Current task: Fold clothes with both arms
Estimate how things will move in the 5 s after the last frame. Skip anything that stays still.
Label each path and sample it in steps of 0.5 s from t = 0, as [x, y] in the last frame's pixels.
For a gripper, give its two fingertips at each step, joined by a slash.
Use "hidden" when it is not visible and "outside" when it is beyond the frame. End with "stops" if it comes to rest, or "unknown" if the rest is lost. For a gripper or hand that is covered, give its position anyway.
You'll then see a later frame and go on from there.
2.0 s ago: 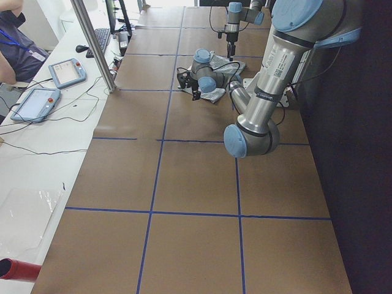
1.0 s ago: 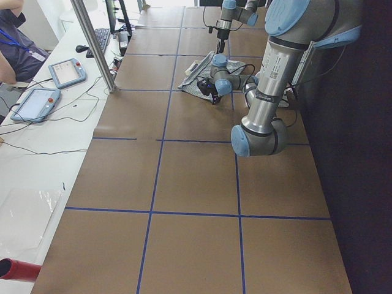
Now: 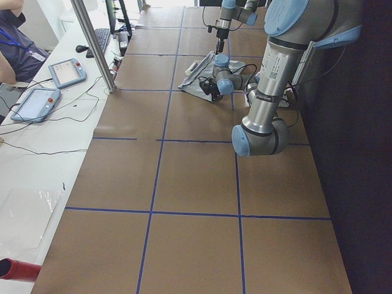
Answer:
striped shirt: [211, 76] [207, 81] [199, 87] [188, 93] [185, 95] [182, 96] stops
robot's left gripper: [213, 101]/[213, 101] [200, 103]/[200, 103] [172, 104]/[172, 104] [149, 98]/[148, 98] [143, 100]/[143, 100] [142, 104]/[141, 96] [152, 104]/[152, 91] [162, 97]/[162, 84] stops
robot's right gripper: [218, 59]/[217, 56] [218, 59]/[216, 56] [217, 59]/[216, 56] [216, 58]/[215, 55] [216, 58]/[214, 55] [215, 59]/[214, 56] [211, 66]/[209, 61] [208, 75]/[206, 68] [215, 81]/[210, 73] [216, 85]/[211, 78] [214, 85]/[211, 81]

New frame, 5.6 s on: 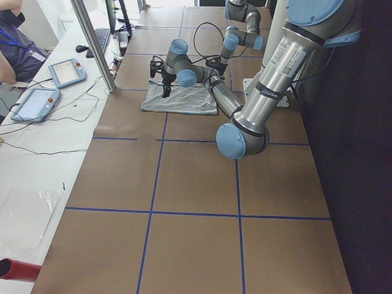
robot's right gripper: [213, 84]/[213, 83] [216, 86]/[212, 80] [217, 87]/[212, 81] [214, 85]/[214, 84] [212, 81]/[212, 81] [211, 75]/[211, 75] [214, 74]/[214, 74] [215, 72]/[215, 72] [207, 71]/[204, 65] [191, 76]/[188, 67] [188, 80]/[185, 71]

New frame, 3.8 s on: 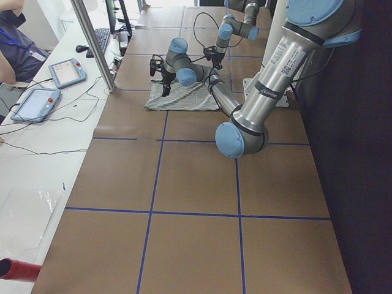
robot's left gripper: [164, 96]/[164, 83] [163, 96]/[164, 83] [163, 96]/[163, 83] [162, 96]/[163, 83] [162, 95]/[163, 83] [162, 95]/[163, 82] [163, 95]/[163, 82] [163, 93]/[163, 80] [162, 83]/[163, 69] [163, 80]/[165, 66] [163, 80]/[165, 65]
robot's right gripper: [213, 72]/[211, 69] [198, 73]/[194, 63] [188, 79]/[185, 70] [188, 80]/[185, 71] [188, 79]/[185, 70] [185, 71]/[182, 61] [183, 65]/[179, 56] [174, 66]/[171, 57] [166, 74]/[163, 64] stops

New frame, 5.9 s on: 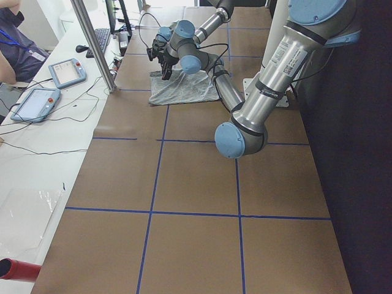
robot's left gripper: [163, 80]/[165, 66] [164, 79]/[165, 65] [173, 80]/[172, 66] [203, 86]/[196, 75] [223, 94]/[215, 85] [224, 99]/[215, 91] [223, 100]/[215, 93] [222, 99]/[216, 94] [219, 97]/[219, 97] stops
robot's right gripper: [163, 74]/[160, 64] [158, 64]/[154, 55] [159, 61]/[156, 53] [174, 55]/[172, 49] [181, 52]/[181, 47] [183, 54]/[183, 49] [183, 54]/[183, 49] [183, 54]/[183, 49] [183, 54]/[183, 49] [186, 58]/[188, 53] [199, 71]/[204, 65]

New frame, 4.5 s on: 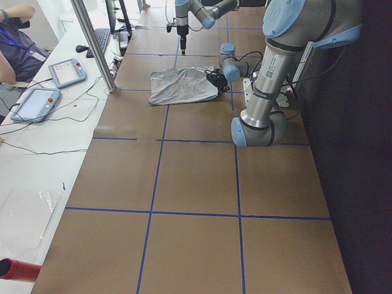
robot's right gripper: [185, 57]/[187, 52] [198, 70]/[203, 64] [204, 73]/[211, 69] [207, 75]/[215, 70] [208, 77]/[216, 71] [208, 78]/[216, 73] [208, 79]/[216, 73] [209, 79]/[215, 75] [211, 77]/[211, 77] stops

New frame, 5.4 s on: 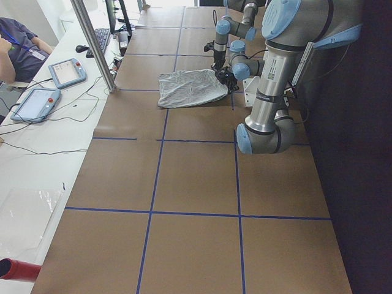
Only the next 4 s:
striped shirt: [192, 88] [189, 89] [186, 90] [184, 91] stops
robot's left gripper: [234, 92]/[234, 92] [224, 84]/[224, 84] [200, 83]/[200, 82] [187, 86]/[187, 86] [181, 90]/[181, 89] [154, 100]/[147, 90] [150, 103]/[142, 91] [150, 103]/[143, 91] [140, 106]/[135, 93]
robot's right gripper: [220, 76]/[221, 76] [216, 74]/[216, 74] [194, 69]/[194, 69] [176, 75]/[177, 75] [171, 78]/[172, 77] [151, 77]/[157, 74] [148, 74]/[155, 68] [161, 80]/[166, 72] [170, 85]/[173, 76]

